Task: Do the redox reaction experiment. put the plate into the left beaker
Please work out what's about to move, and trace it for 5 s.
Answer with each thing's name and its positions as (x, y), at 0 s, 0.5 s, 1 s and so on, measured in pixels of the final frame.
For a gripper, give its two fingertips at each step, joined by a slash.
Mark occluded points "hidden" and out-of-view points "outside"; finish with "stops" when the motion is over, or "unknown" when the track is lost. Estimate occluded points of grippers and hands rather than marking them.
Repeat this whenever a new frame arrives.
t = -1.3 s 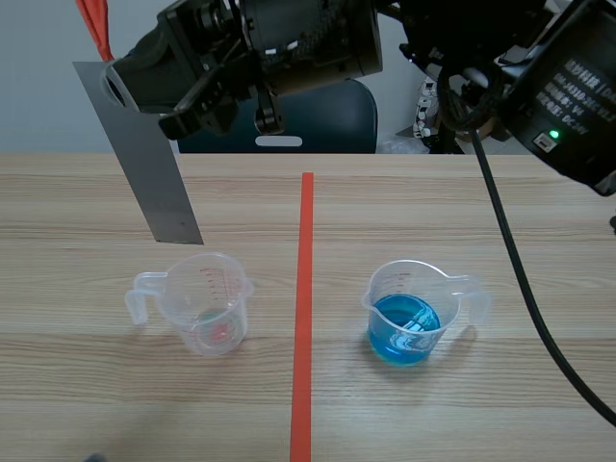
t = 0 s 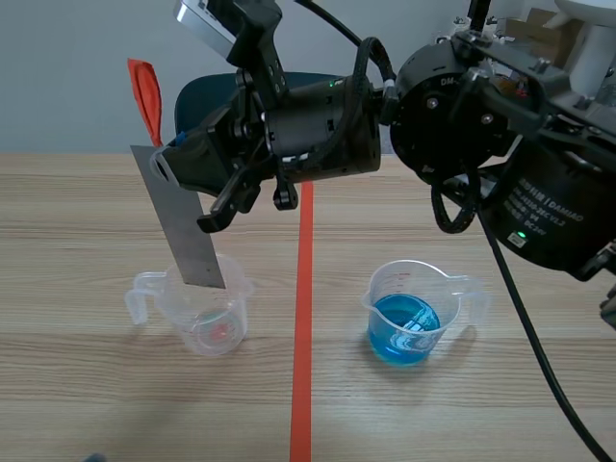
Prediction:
metal plate with red tab: (177, 211) (185, 253) (189, 257) (195, 267) (206, 269) (216, 263) stops
robot's right gripper: (167, 163)/(168, 162) (174, 212)/(175, 211) (179, 222)/(180, 221) (190, 245)/(190, 245) (181, 269)/(210, 228) (183, 271)/(225, 214) stops

